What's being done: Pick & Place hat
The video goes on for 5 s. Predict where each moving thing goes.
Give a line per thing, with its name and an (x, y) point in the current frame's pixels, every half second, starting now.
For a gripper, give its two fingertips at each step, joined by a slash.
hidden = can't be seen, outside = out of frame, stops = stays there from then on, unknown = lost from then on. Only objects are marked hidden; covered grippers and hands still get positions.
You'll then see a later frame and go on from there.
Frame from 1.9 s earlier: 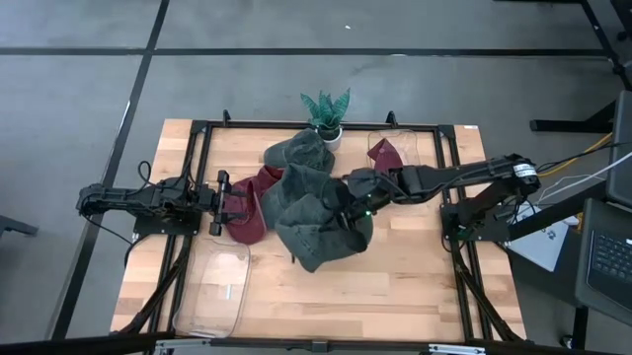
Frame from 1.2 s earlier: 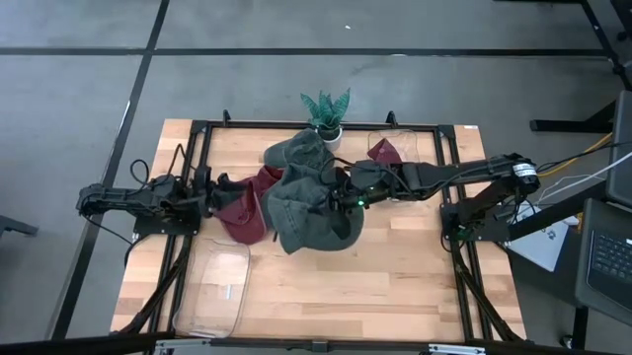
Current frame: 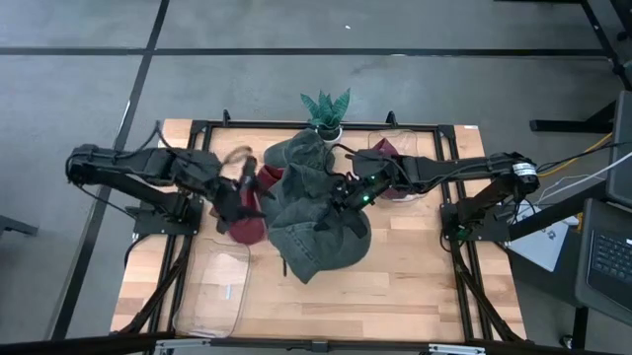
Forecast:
dark green cap: (318, 239) (318, 235) (321, 230) (322, 228) (317, 227) (312, 225) (274, 233) (248, 256) (205, 286) (210, 284) (213, 283)
robot's left gripper: (276, 201)/(268, 217) (286, 217)/(276, 230) (290, 217)/(281, 229) (302, 207)/(294, 219) (302, 210)/(298, 218) (294, 216)/(293, 218) (277, 214)/(276, 217) (244, 242)/(243, 244) (207, 262)/(205, 265) (207, 258)/(205, 261) (212, 279)/(210, 281)
robot's right gripper: (315, 229)/(315, 229) (313, 222)/(313, 221) (312, 219)/(311, 219) (310, 220)/(310, 220) (308, 220)/(308, 219) (309, 220)/(308, 219) (312, 223)/(311, 217) (316, 222)/(315, 215) stops

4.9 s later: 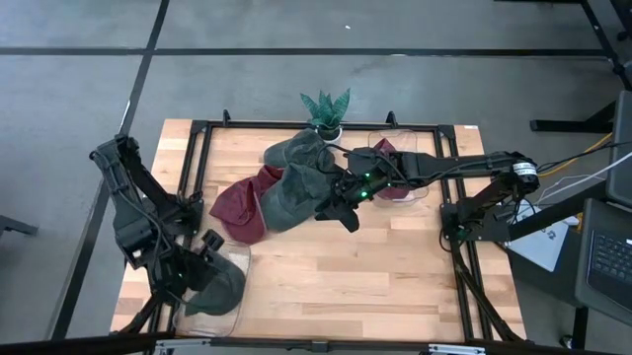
robot's left gripper: (215, 275)/(213, 278) (200, 271)/(196, 275) (200, 265)/(194, 274) (192, 265)/(181, 278) (197, 239)/(191, 255) (222, 188)/(225, 202) (235, 182)/(239, 194) (233, 176)/(240, 184) (229, 173)/(235, 182) (233, 182)/(240, 192) (233, 182)/(241, 194)
robot's right gripper: (316, 218)/(316, 211) (316, 219)/(316, 211) (316, 219)/(316, 211) (317, 220)/(316, 212) (317, 220)/(316, 211) (324, 224)/(324, 216) (332, 230)/(332, 222) stops

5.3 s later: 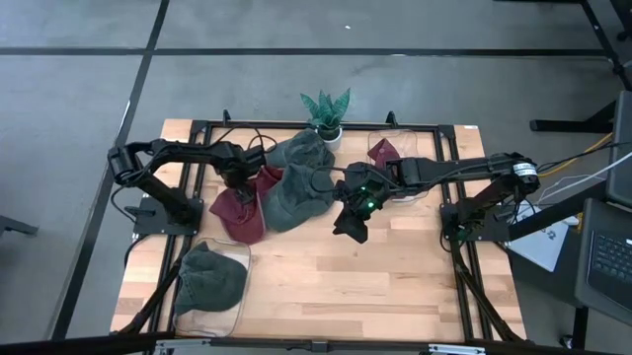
maroon cap: (240, 209) (238, 208) (239, 207) (242, 204) (251, 201) (263, 199) (274, 200) (278, 209) (280, 200) stops
robot's left gripper: (235, 184)/(241, 194) (239, 189)/(239, 189) (242, 186)/(242, 186) (247, 181)/(247, 181) (250, 179)/(250, 180) (267, 178)/(267, 178) (273, 179)/(273, 179) (284, 186)/(284, 186) stops
robot's right gripper: (334, 233)/(336, 226) (334, 232)/(335, 224) (333, 230)/(335, 222) (331, 225)/(333, 217) (321, 215)/(323, 207) (309, 205)/(312, 197) (290, 202)/(292, 192) (284, 208)/(288, 192) (283, 197)/(288, 182) (283, 192)/(286, 184) (284, 189)/(284, 188)

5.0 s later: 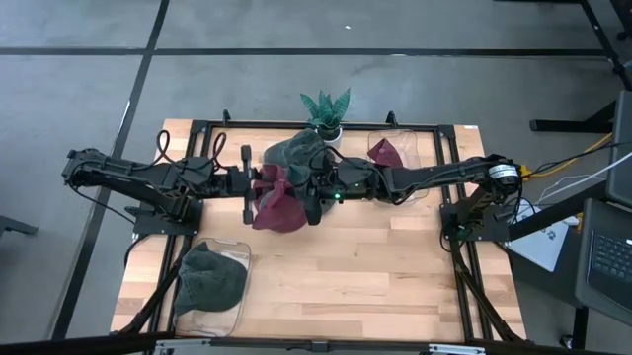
maroon cap: (280, 201) (280, 203) (280, 205) (285, 205) (306, 201) (327, 195) (348, 187) (369, 180) (385, 176) (396, 174) (403, 172)
robot's left gripper: (285, 183)/(285, 185) (285, 183)/(285, 186) (284, 179)/(285, 191) (284, 177)/(285, 193) (282, 175)/(283, 191) (282, 175)/(282, 191) (280, 167)/(283, 182) stops
robot's right gripper: (284, 189)/(284, 188) (284, 193)/(284, 192) (285, 194)/(285, 194) (288, 194)/(288, 194) (308, 189)/(308, 189) (332, 183)/(332, 183) (356, 170)/(356, 169) (377, 164)/(377, 163) (389, 168)/(389, 167) (400, 166)/(400, 165) (409, 165)/(409, 164)

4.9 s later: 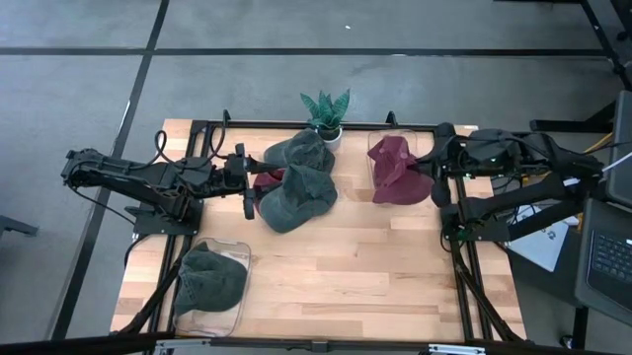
maroon cap: (402, 174) (407, 167) (405, 168) (412, 157) (412, 151) (413, 145) (410, 147) (397, 158) (394, 162) stops
robot's right gripper: (406, 166)/(406, 165) (413, 160)/(413, 160) (411, 161)/(411, 160) (421, 143)/(421, 142) (425, 135)/(425, 135) (425, 134)/(425, 134) (424, 133)/(425, 132) (407, 146)/(407, 146) (401, 153)/(401, 152) (394, 150)/(394, 149) (403, 154)/(403, 154)

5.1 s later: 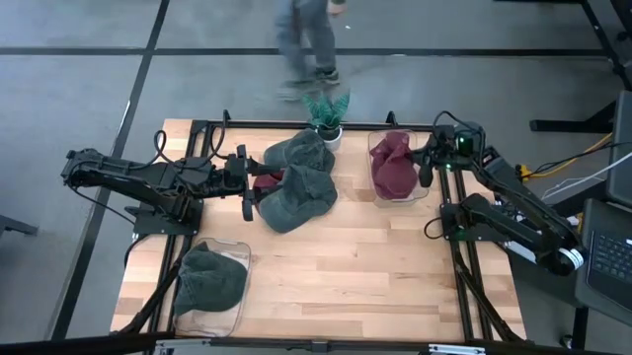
robot's left gripper: (280, 170)/(283, 185) (280, 170)/(283, 185) (280, 170)/(283, 185) (280, 170)/(283, 186) (282, 176)/(283, 190) (282, 177)/(283, 185) (300, 191)/(302, 205) (307, 190)/(310, 202) (308, 181)/(311, 193) (309, 187)/(311, 195) (307, 191)/(307, 192)
robot's right gripper: (404, 154)/(404, 154) (411, 157)/(411, 157) (404, 164)/(404, 164) (392, 162)/(394, 158) (402, 141)/(409, 133) (420, 122)/(427, 115) (414, 139)/(418, 130) (401, 149)/(405, 139) (385, 158)/(388, 148) (381, 162)/(384, 152) (380, 160)/(383, 150)

